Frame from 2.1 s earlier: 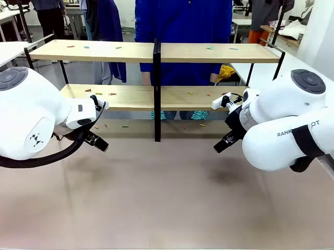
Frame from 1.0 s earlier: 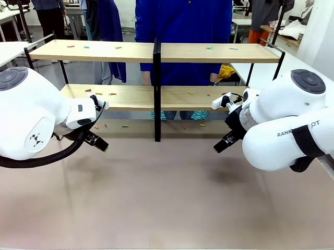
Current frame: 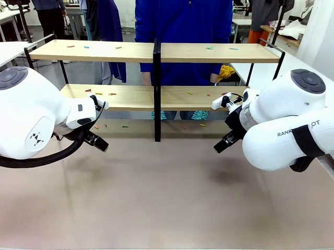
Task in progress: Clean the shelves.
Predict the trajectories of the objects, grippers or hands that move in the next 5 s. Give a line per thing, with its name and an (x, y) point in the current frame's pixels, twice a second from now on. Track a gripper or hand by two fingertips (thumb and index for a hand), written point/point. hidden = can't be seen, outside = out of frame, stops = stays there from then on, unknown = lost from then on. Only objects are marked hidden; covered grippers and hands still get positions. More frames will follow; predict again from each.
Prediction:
turquoise microfiber duster: (158, 119) (158, 119) (159, 119) (162, 118) (194, 71) (205, 20) (175, 1) (163, 1) (143, 2) (139, 11) (138, 18)
hand on the left: (156, 103)/(152, 109) (156, 103)/(152, 109) (156, 103)/(153, 109) (158, 102)/(156, 108) (175, 63)/(176, 74) (182, 21)/(188, 30) (170, 0)/(174, 2) (161, 0)/(167, 3) (161, 7)/(159, 14) (162, 15)/(158, 21) (161, 18)/(158, 25)
robot's left gripper: (104, 150)/(87, 138) (108, 147)/(90, 140) (75, 103)/(56, 95) (73, 64)/(40, 54) (75, 56)/(39, 44) (85, 46)/(50, 34) (84, 46)/(49, 35) (77, 45)/(43, 37) stops
robot's right gripper: (233, 138)/(216, 150) (237, 141)/(218, 150) (280, 94)/(253, 100) (255, 66)/(227, 74) (255, 50)/(223, 55) (258, 52)/(226, 57) (257, 51)/(226, 56) (251, 44)/(219, 49) (241, 42)/(208, 47) (256, 41)/(225, 42) (260, 42)/(230, 41)

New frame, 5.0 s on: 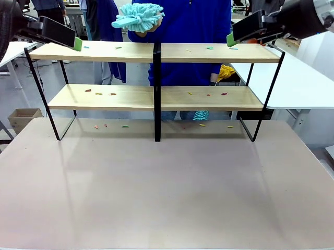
turquoise microfiber duster: (200, 118) (200, 118) (200, 118) (200, 118) (200, 118) (200, 118) (200, 118) (200, 118) (202, 118) (207, 118) (207, 121)
hand on the left: (161, 18)/(158, 25) (161, 18)/(157, 25) (161, 16)/(158, 24) (161, 13)/(158, 22) (161, 12)/(158, 21) (161, 12)/(159, 20) (162, 12)/(160, 21) (162, 13)/(160, 21) (164, 10)/(162, 19) (168, 4)/(164, 13) (157, 59)/(154, 66)
hand on the right: (207, 103)/(209, 109) (206, 103)/(208, 109) (206, 103)/(208, 109) (206, 103)/(208, 109) (206, 103)/(208, 109) (206, 103)/(208, 109) (207, 103)/(209, 109) (207, 103)/(209, 109) (209, 103)/(211, 109) (212, 103)/(215, 109) (209, 109)/(214, 115)
robot's left gripper: (78, 46)/(45, 37) (78, 46)/(45, 37) (78, 50)/(46, 45) (67, 12)/(57, 38) (72, 8)/(65, 37) outside/(107, 25) (127, 5)/(127, 39) (132, 14)/(131, 31) (131, 17)/(130, 23) (130, 19)/(130, 24) (117, 11)/(117, 15)

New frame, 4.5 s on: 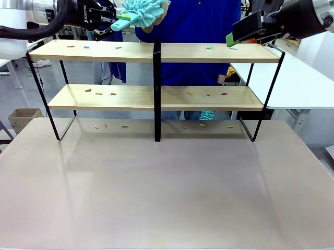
turquoise microfiber duster: (140, 12) hidden hidden hidden hidden hidden hidden (18, 95) (22, 118) (45, 114) (33, 110)
turquoise microfiber duster: (207, 118) (207, 121) (207, 124) hidden (203, 118) (185, 94) (175, 69) (171, 69) (188, 70) (205, 72) (219, 75)
hand on the left: (168, 4)/(164, 13) (157, 59)/(154, 66) (147, 114)/(144, 119) (150, 114)/(148, 119) (167, 105)/(166, 112) (175, 83)/(171, 89) (162, 45)/(159, 51) (179, 42)/(174, 48) (193, 42)/(188, 48) (207, 43)/(203, 49) (218, 48)/(215, 56)
hand on the right: (212, 103)/(215, 109) (209, 109)/(214, 115) (206, 115)/(212, 120) (208, 117)/(212, 121) (211, 113)/(214, 116) (205, 94)/(207, 102) (214, 99)/(216, 106) (213, 100)/(215, 107) (217, 101)/(219, 108) (221, 101)/(223, 108) outside
robot's left gripper: (130, 19)/(130, 24) (117, 11)/(117, 15) outside outside outside outside outside outside outside (33, 122)/(31, 124) outside

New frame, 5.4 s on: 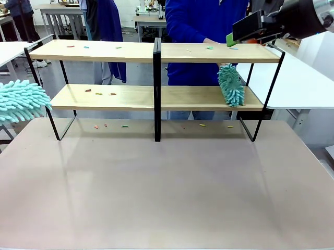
turquoise microfiber duster: (3, 105) (8, 110) (56, 113) (72, 111) (87, 109) (95, 101) (98, 102) (83, 102) (54, 98) (63, 102) (78, 109)
turquoise microfiber duster: (229, 78) (242, 79) (246, 76) (208, 93) (170, 109) (153, 117) hidden hidden (195, 84) (204, 23) (198, 28)
red paper scrap: (88, 91) (88, 91) hidden hidden hidden hidden hidden hidden hidden (44, 128) hidden
yellow paper scrap: (99, 94) (99, 94) hidden hidden hidden hidden hidden hidden hidden (47, 136) hidden
orange paper scrap: (112, 94) (112, 94) hidden hidden hidden hidden hidden hidden hidden (51, 129) hidden
hand on the left: (225, 54)/(222, 65) (233, 62)/(228, 69) (232, 61)/(227, 69) (199, 78)/(195, 86) (167, 96)/(164, 103) (153, 106)/(149, 112) (150, 113)/(147, 118) (156, 102)/(153, 107) (173, 68)/(170, 73) (189, 23)/(185, 30) (196, 11)/(191, 17)
hand on the right: outside outside outside outside (214, 110)/(216, 115) (208, 114)/(210, 119) (210, 115)/(213, 120) (212, 111)/(214, 116) (215, 102)/(217, 109) (221, 101)/(223, 108) (224, 101)/(226, 108)
robot's left gripper: outside outside (16, 126)/(15, 129) (39, 127)/(38, 130) (59, 128)/(57, 130) (79, 114)/(77, 115) (89, 123)/(86, 124) (82, 119)/(79, 121) (58, 113)/(55, 115) (64, 117)/(60, 119) (77, 119)/(74, 121)

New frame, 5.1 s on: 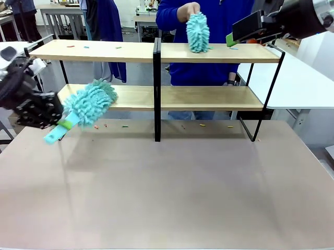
turquoise microfiber duster: (81, 111) (29, 115) hidden hidden hidden hidden hidden (29, 167) (40, 189) (83, 171) (114, 168)
turquoise microfiber duster: (197, 29) (228, 32) (241, 36) (266, 47) (269, 30) (244, 16) (203, 54) (151, 118) hidden hidden hidden
green paper scrap: (210, 48) (245, 51) (256, 55) hidden (251, 142) stops
blue paper scrap: (233, 49) hidden hidden hidden (244, 137) stops
hand on the left: (197, 9)/(192, 15) (225, 12)/(219, 20) (241, 13)/(236, 21) (253, 11)/(247, 20) (246, 10)/(242, 19) (218, 14)/(218, 22) (186, 53)/(186, 59) (152, 108)/(149, 114) (153, 113)/(150, 118) (153, 113)/(151, 118) (147, 68)/(144, 74)
hand on the right: (225, 101)/(227, 108) (226, 102)/(229, 108) (227, 102)/(229, 109) (228, 103)/(230, 110) (228, 103)/(230, 110) (226, 103)/(228, 110) (220, 107)/(221, 114) (210, 113)/(209, 119) (210, 114)/(212, 119) (211, 114)/(213, 119) (216, 108)/(218, 114)
robot's left gripper: (73, 123)/(70, 125) outside outside outside outside outside outside outside outside (35, 185)/(35, 186) (118, 190)/(116, 190)

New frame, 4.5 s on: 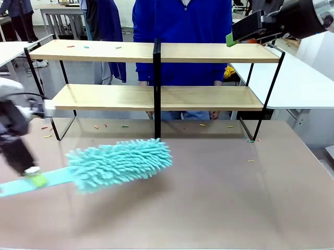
turquoise microfiber duster: (83, 171) (114, 168) (144, 165) (153, 155) (162, 145) (171, 137) (183, 138) (200, 141) (213, 142) (221, 142) (224, 142)
turquoise microfiber duster: hidden hidden (154, 32) (132, 28) (110, 24) (86, 22) (53, 29) (70, 18) (88, 9) hidden hidden
red paper scrap: (70, 46) (70, 46) (70, 46) (70, 46) (70, 46) (70, 46) hidden hidden (41, 174) stops
blue paper scrap: (87, 47) (87, 47) (87, 47) (86, 47) (85, 47) (85, 47) hidden hidden (38, 177) stops
light green paper scrap: (118, 48) (118, 48) (118, 48) hidden hidden hidden hidden hidden (45, 176) stops
hand on the left: (153, 113)/(151, 118) (147, 68)/(144, 74) (140, 23)/(137, 29) (126, 15)/(121, 19) (112, 7)/(104, 9) (92, 1)/(83, 2) (48, 2)/(40, 5) (52, 3)/(49, 10) (80, 27)/(80, 36) (126, 87)/(124, 94) outside
hand on the right: (211, 114)/(213, 119) (216, 108)/(218, 114) (222, 102)/(224, 108) (216, 103)/(217, 110) (210, 105)/(209, 112) (205, 106)/(204, 113) (204, 105)/(204, 112) (203, 103)/(204, 110) (201, 103)/(202, 109) (198, 103)/(199, 109) outside
robot's left gripper: (35, 185)/(35, 186) (118, 190)/(116, 190) (118, 184)/(116, 183) (144, 175)/(140, 175) (159, 167)/(155, 168) (168, 156)/(164, 157) (180, 158)/(177, 158) (197, 160)/(194, 160) (208, 161)/(205, 161) (216, 160)/(213, 161) (217, 160)/(214, 161)

